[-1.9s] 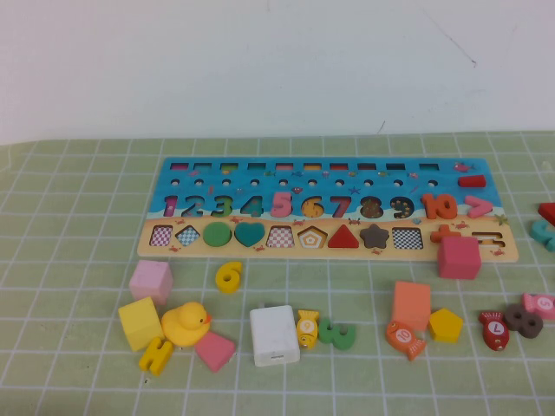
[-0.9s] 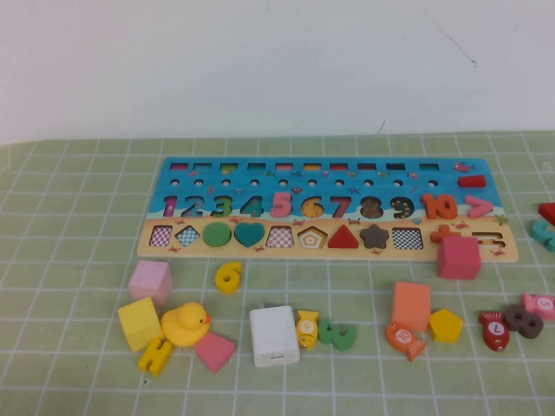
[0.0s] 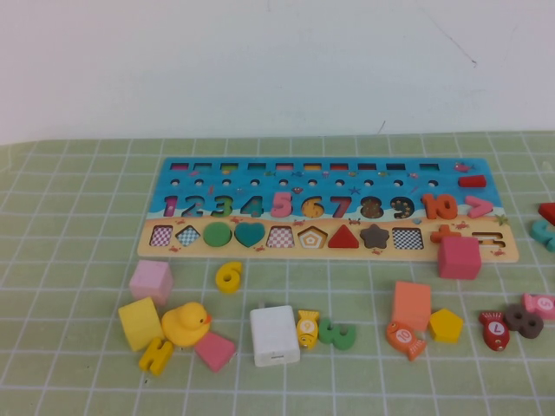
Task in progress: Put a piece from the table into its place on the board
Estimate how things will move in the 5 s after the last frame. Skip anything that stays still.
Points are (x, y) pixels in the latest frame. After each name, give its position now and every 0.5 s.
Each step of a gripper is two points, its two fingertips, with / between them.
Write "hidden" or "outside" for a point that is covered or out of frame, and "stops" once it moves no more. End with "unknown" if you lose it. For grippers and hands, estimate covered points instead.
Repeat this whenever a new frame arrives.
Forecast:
yellow number 6 piece: (229, 277) (229, 277) (229, 277) (229, 277) (229, 277) (228, 277) (247, 256) (295, 202) (309, 198) (312, 204) (312, 204)
robot's left gripper: outside outside (65, 270)/(65, 270) (218, 224)/(218, 224) (215, 259)/(230, 266) (211, 265)/(238, 279) (216, 272)/(236, 281) (284, 192)/(304, 197) (309, 205)/(328, 211) (301, 203)/(320, 210) (302, 204)/(321, 210)

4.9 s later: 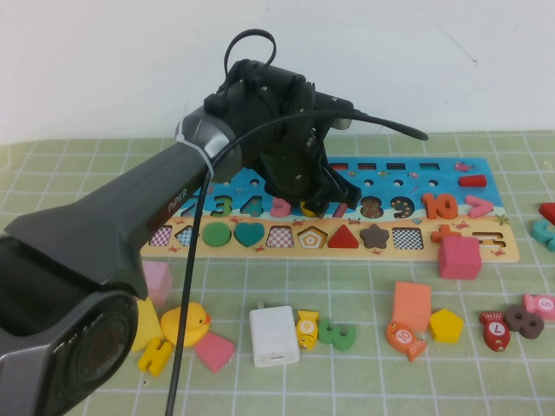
robot's left gripper: (302, 204)/(321, 210) (301, 195)/(323, 202) (321, 171)/(337, 177) (268, 49)/(268, 50) outside outside (35, 206)/(35, 206) outside outside outside outside

